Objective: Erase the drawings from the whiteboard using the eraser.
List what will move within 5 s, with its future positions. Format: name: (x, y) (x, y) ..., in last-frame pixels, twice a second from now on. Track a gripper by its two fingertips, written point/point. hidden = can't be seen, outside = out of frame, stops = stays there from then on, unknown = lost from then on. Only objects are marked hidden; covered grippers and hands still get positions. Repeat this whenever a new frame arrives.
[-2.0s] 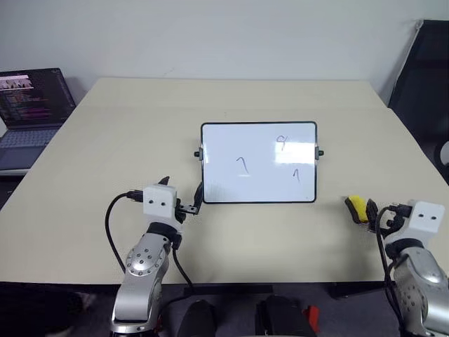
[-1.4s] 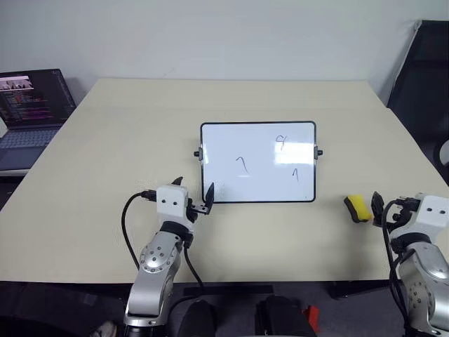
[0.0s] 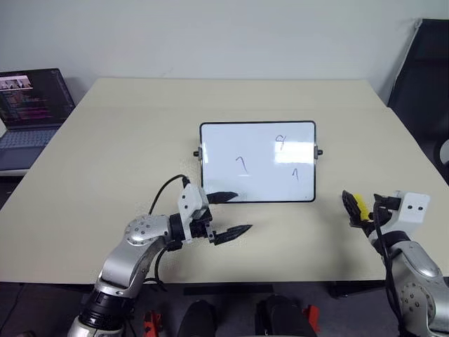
yellow and black eraser: (357, 209) (357, 209) (357, 209) (357, 209) (357, 209) (357, 208) (355, 207) (350, 201) (327, 183) (306, 170) (307, 180)
left gripper: (238, 194)/(253, 225) (256, 205)/(261, 240) (258, 205)/(263, 240) (260, 204)/(265, 240) (259, 204)/(265, 240) (259, 203)/(265, 239) (259, 202)/(265, 238) (257, 196)/(265, 230) (248, 178)/(259, 207) (250, 172)/(261, 202) (250, 172)/(262, 201)
right gripper: (344, 190)/(382, 196) (342, 190)/(375, 193) (344, 194)/(378, 199) (341, 197)/(372, 201) (338, 198)/(370, 201) (340, 200)/(367, 203) (344, 198)/(364, 203) (338, 193)/(359, 198) (315, 176)/(334, 179) (295, 164)/(314, 166) (296, 174)/(315, 176)

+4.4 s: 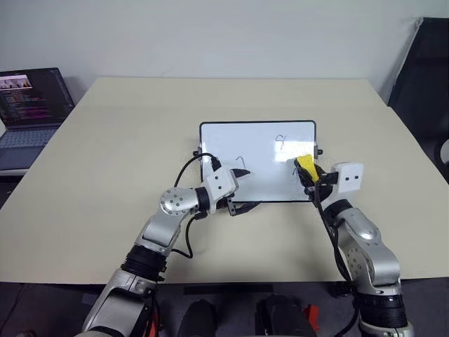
yellow and black eraser: (306, 168) (307, 178) (308, 187) (307, 182) (298, 154) (288, 139) (284, 146) (284, 148) (284, 136) (287, 134) (291, 146)
left gripper: (250, 172)/(261, 202) (250, 172)/(262, 201) (250, 171)/(262, 201) (248, 168)/(261, 197) (238, 154)/(253, 181) (236, 148)/(252, 173) stops
right gripper: (295, 161)/(314, 164) (296, 172)/(315, 174) (297, 183)/(316, 184) (296, 177)/(315, 178) (286, 149)/(306, 150) (277, 135)/(296, 135) (274, 144)/(293, 143) (274, 146)/(293, 144) (274, 135)/(293, 133) (276, 133)/(296, 132) (280, 144)/(299, 143)

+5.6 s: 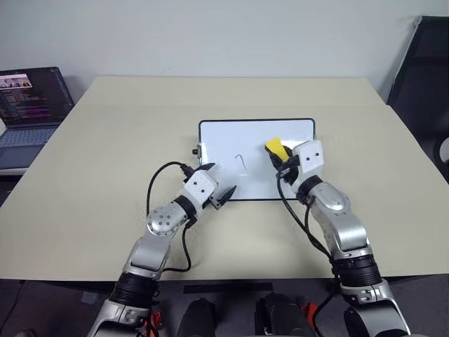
yellow and black eraser: (277, 150) (241, 148) (240, 159) (257, 172) (272, 169) (316, 179) (359, 192) (358, 197) stops
left gripper: (215, 164)/(236, 185) (207, 169)/(229, 190) (207, 167)/(229, 187) (207, 162)/(229, 183) (213, 164)/(236, 184) (243, 177)/(258, 204) (272, 190)/(277, 224) (272, 190)/(276, 224) (272, 188)/(276, 222) (247, 187)/(259, 213) (217, 185)/(237, 203)
right gripper: (267, 149)/(285, 146) (231, 149)/(248, 143) (232, 160)/(248, 153) (250, 174)/(265, 167) (263, 171)/(280, 164) (305, 177)/(323, 174) (349, 186)/(368, 186) (348, 191)/(367, 192) (347, 192)/(369, 194) (349, 195)/(375, 198) (349, 200)/(380, 203)

